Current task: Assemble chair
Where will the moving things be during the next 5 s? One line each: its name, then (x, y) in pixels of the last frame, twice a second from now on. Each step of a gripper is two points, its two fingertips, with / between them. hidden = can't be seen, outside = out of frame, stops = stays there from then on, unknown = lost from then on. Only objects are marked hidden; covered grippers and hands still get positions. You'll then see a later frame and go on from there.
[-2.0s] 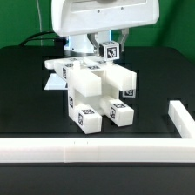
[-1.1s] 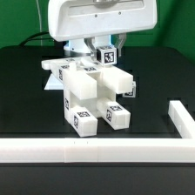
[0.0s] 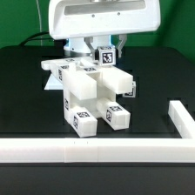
white cube nut with markers: (106, 56) (106, 56) (106, 57) (106, 57) (107, 57) (109, 57) stops
white chair assembly: (87, 91) (87, 91) (87, 91) (88, 91) (89, 91) (90, 90) stops
gripper: (99, 59)/(113, 58) (99, 59)/(113, 58) (100, 58)/(113, 59) (102, 58)/(112, 60) (104, 57)/(112, 60) (108, 57)/(112, 61) (107, 56)/(115, 63) (103, 56)/(124, 62) (99, 57)/(128, 60) (95, 59)/(129, 60) (94, 61)/(127, 58)

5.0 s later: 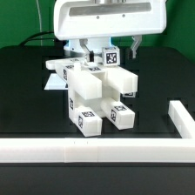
white cube nut with markers: (111, 56) (111, 56) (111, 57) (111, 57) (112, 57) (113, 57) (116, 57) stops
white chair assembly: (91, 90) (91, 90) (91, 90) (92, 90) (93, 90) (94, 90) (96, 90) stops
gripper: (94, 61)/(127, 58) (104, 60)/(117, 59) (104, 60)/(118, 60) (105, 59)/(117, 61) (107, 59)/(117, 61) (110, 59)/(116, 62) (114, 58)/(117, 62) (111, 57)/(120, 66) (104, 58)/(127, 64) (100, 59)/(131, 62) (99, 61)/(133, 61)

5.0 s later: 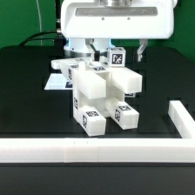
white cube nut with markers: (116, 57) (116, 57) (116, 57) (117, 57) (118, 57) (120, 57) (121, 57) stops
white chair assembly: (96, 90) (96, 90) (96, 90) (96, 90) (98, 90) (100, 90) (101, 90) stops
gripper: (99, 61)/(133, 61) (109, 61)/(123, 61) (109, 61)/(123, 61) (110, 60)/(123, 62) (114, 59)/(123, 62) (118, 59)/(123, 63) (121, 59)/(124, 63) (123, 58)/(125, 64) (118, 56)/(130, 66) (112, 58)/(137, 64) (108, 60)/(139, 62)

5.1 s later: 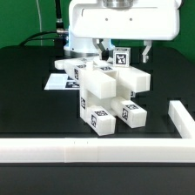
white cube nut with markers: (122, 57) (122, 57) (123, 57) (123, 57) (124, 57) (125, 57) (127, 57) stops
white chair assembly: (103, 90) (103, 90) (104, 90) (104, 90) (104, 90) (106, 90) (107, 89) stops
gripper: (108, 60)/(140, 61) (114, 60)/(133, 61) (117, 61)/(130, 61) (118, 60)/(129, 62) (120, 59)/(129, 62) (123, 59)/(128, 63) (126, 59)/(128, 63) (130, 59)/(128, 63) (126, 54)/(130, 65) (120, 53)/(139, 62) (114, 55)/(145, 60)

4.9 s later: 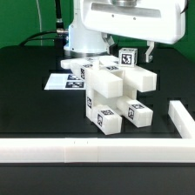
white cube nut with markers: (128, 58) (128, 58) (128, 57) (128, 57) (129, 57) (131, 57) (134, 57) stops
white chair assembly: (109, 89) (109, 89) (109, 89) (109, 88) (110, 88) (112, 87) (114, 87) stops
gripper: (115, 54)/(144, 60) (112, 56)/(145, 58) (121, 57)/(135, 58) (122, 56)/(135, 58) (125, 55)/(135, 59) (129, 55)/(136, 60) (133, 54)/(137, 60) (128, 51)/(141, 63) (123, 52)/(148, 60) (121, 56)/(154, 60) (119, 58)/(152, 57)

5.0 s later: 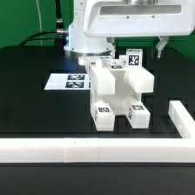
white cube nut with markers: (134, 58) (136, 58) (135, 58) (134, 59) (135, 58) (136, 58) (138, 59) stops
white chair assembly: (115, 87) (115, 87) (115, 88) (116, 88) (116, 87) (117, 87) (118, 87) stops
gripper: (119, 58)/(152, 57) (127, 58)/(142, 57) (128, 58)/(142, 58) (130, 58)/(143, 60) (131, 57)/(143, 60) (135, 57)/(143, 60) (131, 54)/(148, 62) (125, 56)/(153, 61) (123, 58)/(157, 59) (123, 61)/(155, 58) (130, 61)/(146, 59)

